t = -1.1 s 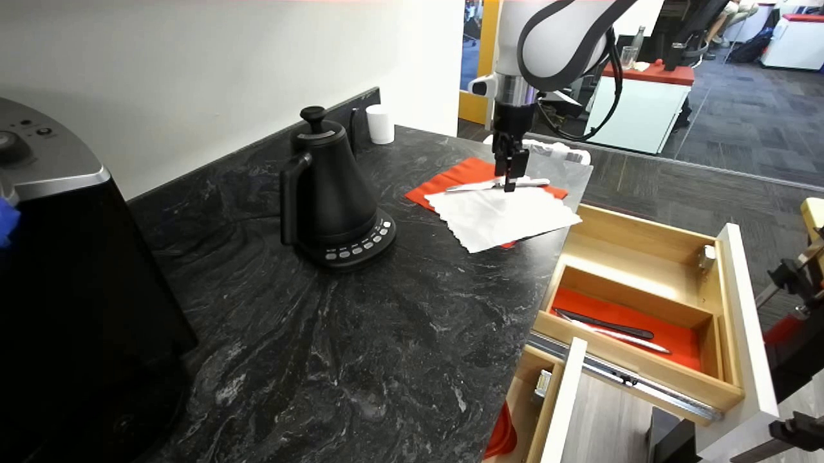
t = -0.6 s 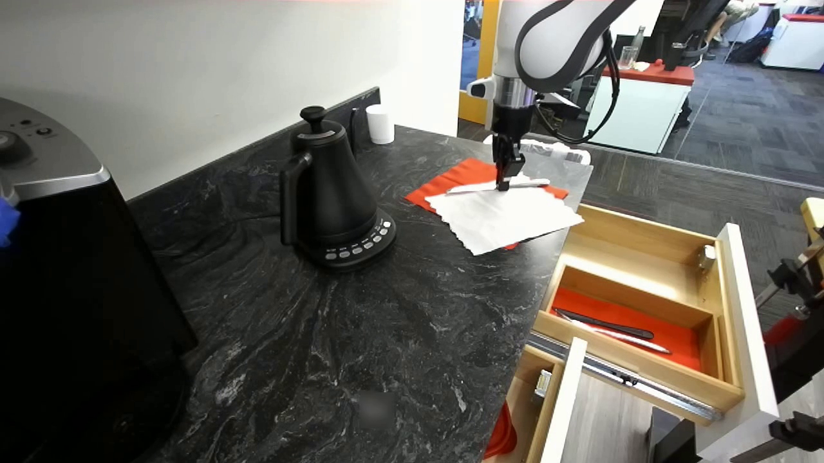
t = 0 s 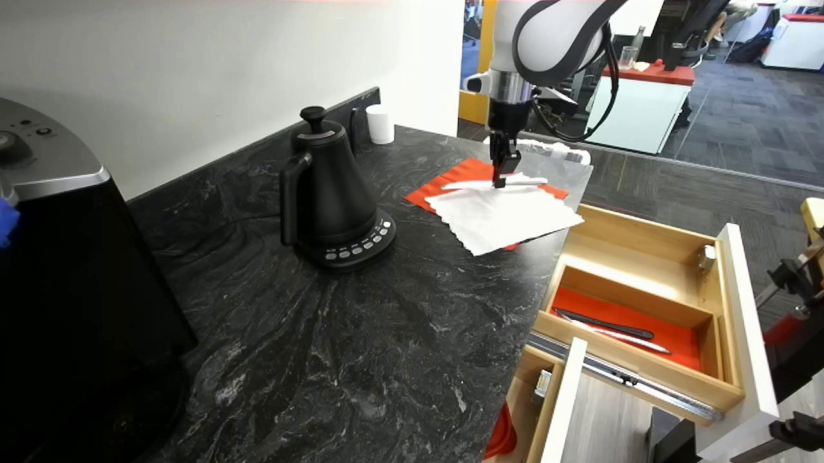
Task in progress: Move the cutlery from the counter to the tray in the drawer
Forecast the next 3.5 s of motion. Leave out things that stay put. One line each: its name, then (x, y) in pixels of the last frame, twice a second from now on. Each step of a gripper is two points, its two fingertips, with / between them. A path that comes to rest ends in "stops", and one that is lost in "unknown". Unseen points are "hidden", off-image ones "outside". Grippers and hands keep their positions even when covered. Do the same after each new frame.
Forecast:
white plastic knife: (493, 184) (525, 196) (557, 207) (590, 223) (624, 242) (655, 260) (677, 273) (627, 314)
gripper: (498, 184)/(500, 187) (494, 184)/(496, 187) (536, 203)/(537, 207) (602, 232)/(604, 236) (635, 245)/(637, 250) (658, 261)/(660, 265) (676, 272)/(678, 276) (675, 264)/(680, 280)

